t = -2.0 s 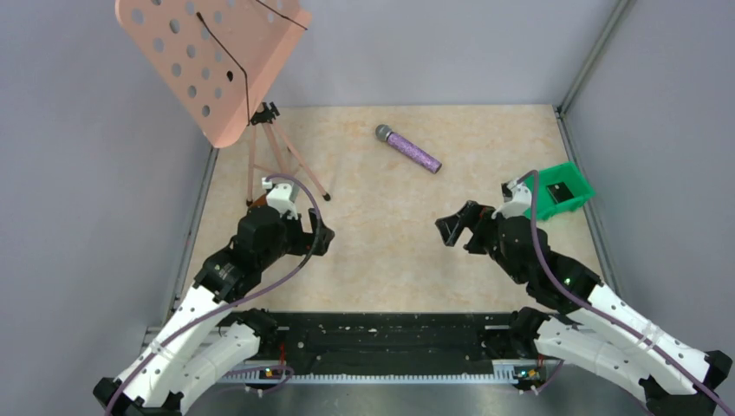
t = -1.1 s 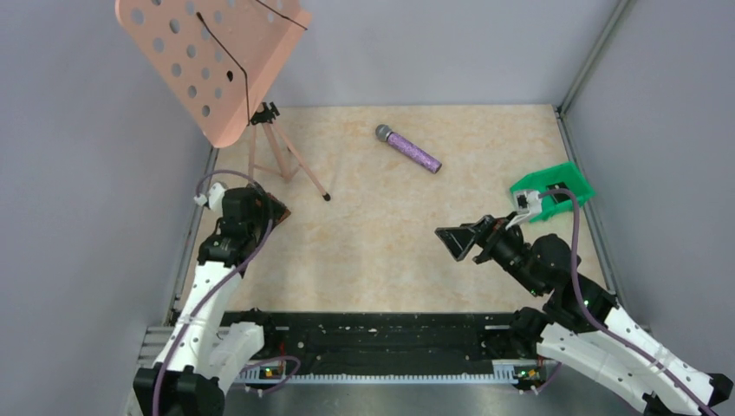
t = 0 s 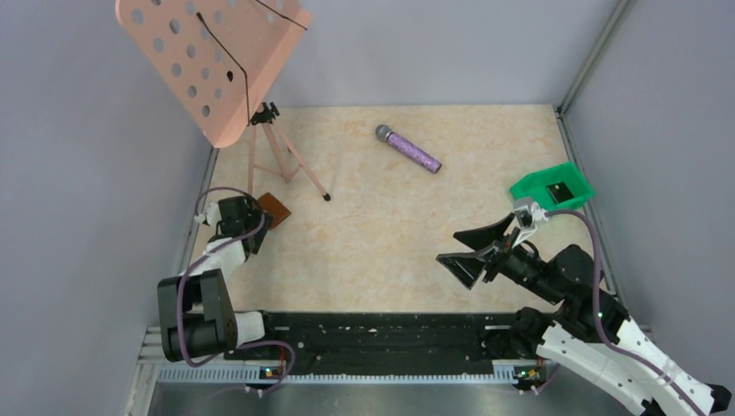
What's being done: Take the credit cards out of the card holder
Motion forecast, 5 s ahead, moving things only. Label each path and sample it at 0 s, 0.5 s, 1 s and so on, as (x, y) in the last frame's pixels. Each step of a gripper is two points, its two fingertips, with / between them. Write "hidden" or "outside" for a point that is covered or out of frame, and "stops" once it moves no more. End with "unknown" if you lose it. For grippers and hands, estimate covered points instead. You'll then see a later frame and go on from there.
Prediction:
brown leather card holder: (271, 210) (271, 210) (272, 208) (285, 214) (328, 242) (380, 268) (402, 276) (403, 276) stops
robot's left gripper: (260, 238)/(269, 219) (264, 228)/(270, 215) (268, 222)/(268, 222) (279, 228)/(279, 228) (314, 252)/(314, 252) (363, 278)/(363, 278) (383, 281)/(392, 277) (383, 277)/(388, 276) (388, 282)/(389, 282) (392, 285)/(394, 285) (394, 285)/(395, 285)
robot's right gripper: (437, 254)/(453, 233) (438, 251)/(454, 232) (439, 247)/(457, 229) (446, 235)/(468, 225) (442, 232)/(468, 229) (430, 256)/(452, 255) (425, 270)/(438, 273) (422, 277)/(434, 280) (418, 276)/(431, 280) (415, 274)/(428, 279) (416, 277)/(416, 277)

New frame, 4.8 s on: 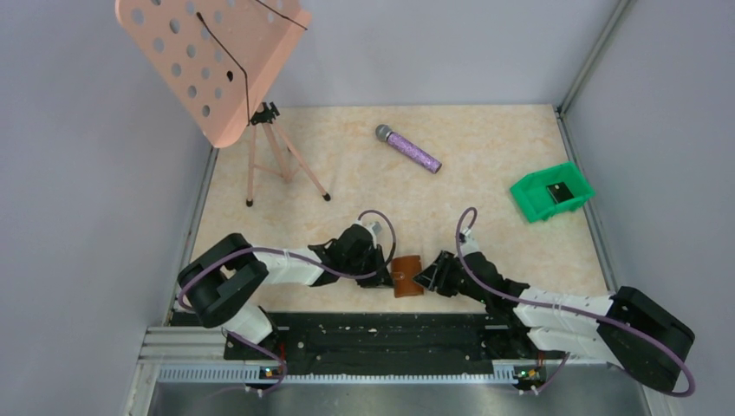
robot's left gripper: (394, 285)/(395, 285) (389, 277)/(397, 276) (400, 266)/(414, 265) (401, 277)/(415, 277) (409, 278)/(413, 278) (406, 277)/(408, 277) (397, 275)/(398, 275) (393, 277)/(393, 277) (387, 282)/(387, 282) stops
robot's right gripper: (413, 278)/(420, 280) (420, 274)/(420, 274) (424, 278)/(424, 278) (425, 278)/(426, 278) (426, 279)/(426, 279) (428, 277)/(428, 277) (432, 276)/(436, 277) (422, 272)/(437, 274) (401, 283)/(431, 281) (396, 287)/(429, 283) (397, 288)/(430, 284)

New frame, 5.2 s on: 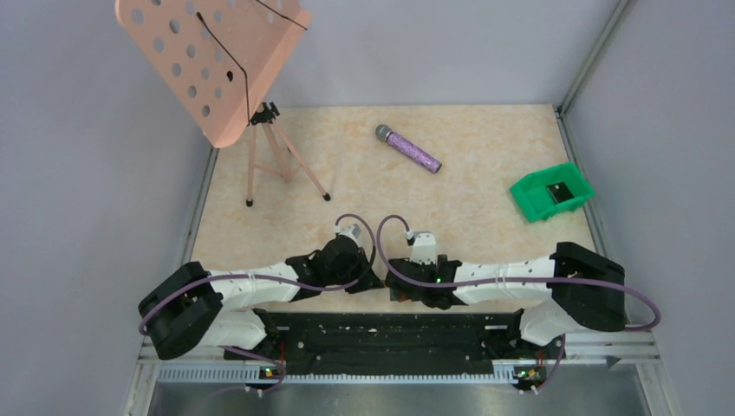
brown leather card holder: (408, 282) hidden hidden hidden (405, 271) (407, 269) (412, 264) (413, 262) (413, 260) (410, 262) (406, 264)
robot's right gripper: (396, 287)/(430, 283) (396, 287)/(430, 282) (399, 287)/(429, 282) (402, 278)/(426, 274) (414, 272)/(439, 271) (423, 265)/(446, 265) (436, 261)/(454, 263) (440, 260)/(455, 261) (444, 264)/(454, 266) (437, 264)/(448, 265) (427, 251)/(437, 252)

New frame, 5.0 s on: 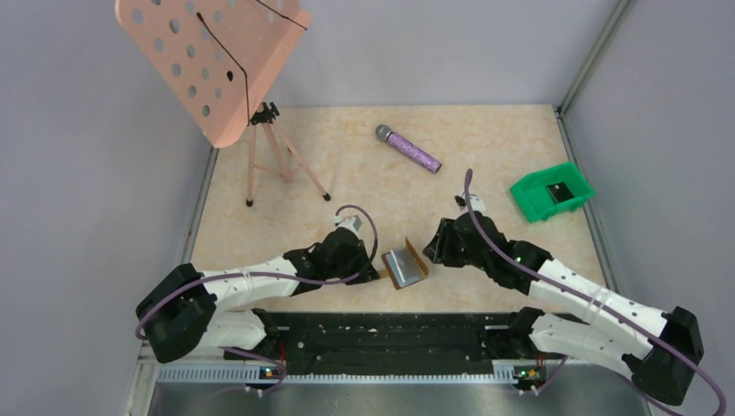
robot's right gripper: (425, 251)/(434, 251) (391, 261)/(401, 260) (403, 264)/(424, 265) (397, 264)/(421, 263) (397, 263)/(421, 261) (399, 263)/(422, 260) (420, 264)/(439, 263) (411, 251)/(426, 250) (386, 256)/(399, 255) (388, 261)/(408, 259) (390, 263)/(410, 260)

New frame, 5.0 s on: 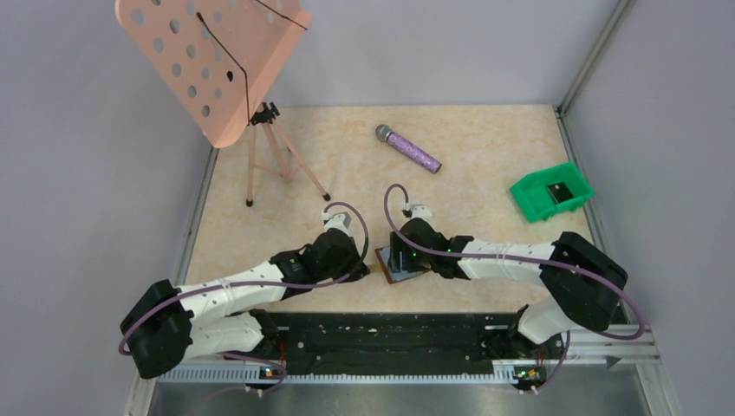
robot's right gripper: (390, 263)/(410, 260) (395, 261)/(413, 259) (395, 259)/(412, 257) (392, 262)/(413, 259) (388, 268)/(411, 265) (392, 268)/(411, 265) (399, 265)/(419, 262) (402, 261)/(420, 258) (409, 254)/(427, 253) (420, 250)/(438, 250) (414, 249)/(426, 248)

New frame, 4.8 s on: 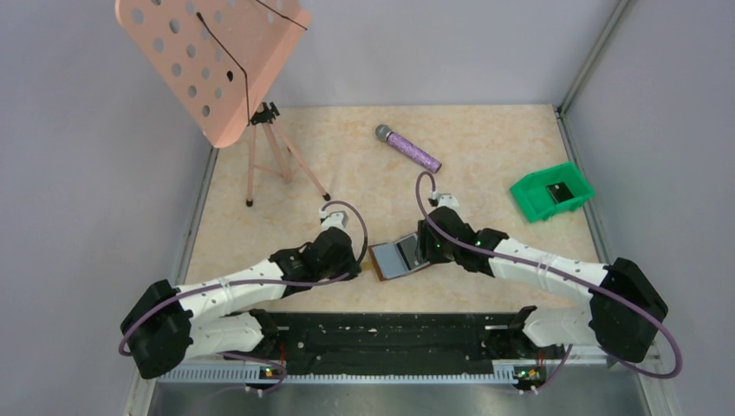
robot's left gripper: (358, 268)/(358, 268) (353, 259)/(357, 259) (378, 245)/(383, 245) (393, 253)/(397, 253) stops
robot's right gripper: (417, 252)/(432, 251) (406, 247)/(416, 246) (404, 258)/(412, 257) (409, 254)/(416, 253) (411, 260)/(417, 261) (416, 262)/(423, 262) (415, 254)/(420, 254) (417, 259)/(418, 259) (417, 260)/(417, 260) (418, 262)/(418, 262) (413, 251)/(417, 251)

